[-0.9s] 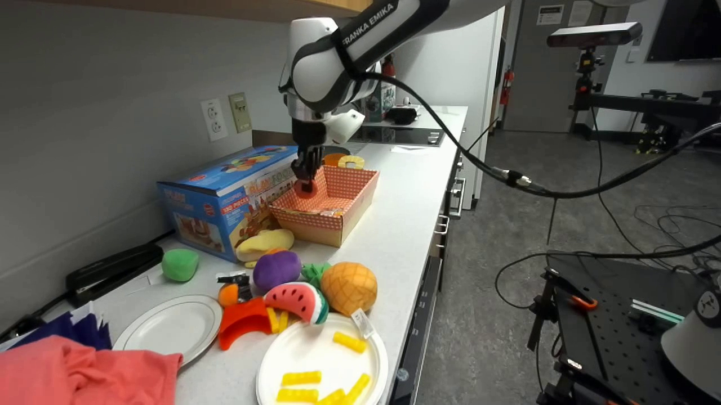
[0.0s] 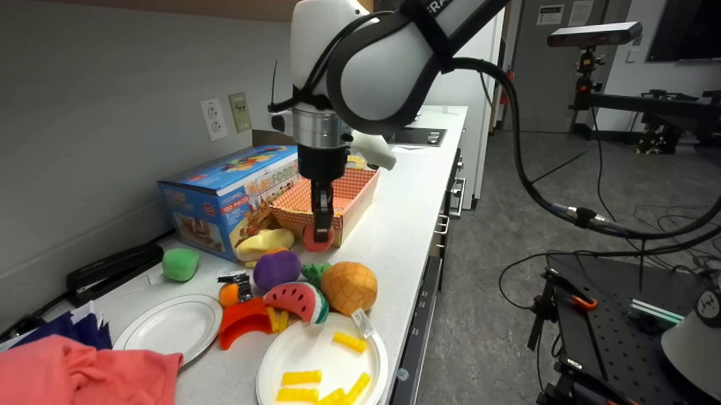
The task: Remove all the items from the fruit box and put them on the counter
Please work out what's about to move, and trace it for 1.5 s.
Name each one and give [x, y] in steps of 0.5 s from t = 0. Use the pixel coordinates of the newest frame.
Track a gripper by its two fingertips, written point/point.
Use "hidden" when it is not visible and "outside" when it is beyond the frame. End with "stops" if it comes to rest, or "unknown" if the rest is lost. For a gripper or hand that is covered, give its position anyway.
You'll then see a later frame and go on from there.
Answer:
small red plush fruit: [319, 237] [337, 251] stops
gripper: [320, 232]/[320, 238] [316, 216]/[318, 238] [317, 175]/[317, 201] [337, 159]/[341, 182]

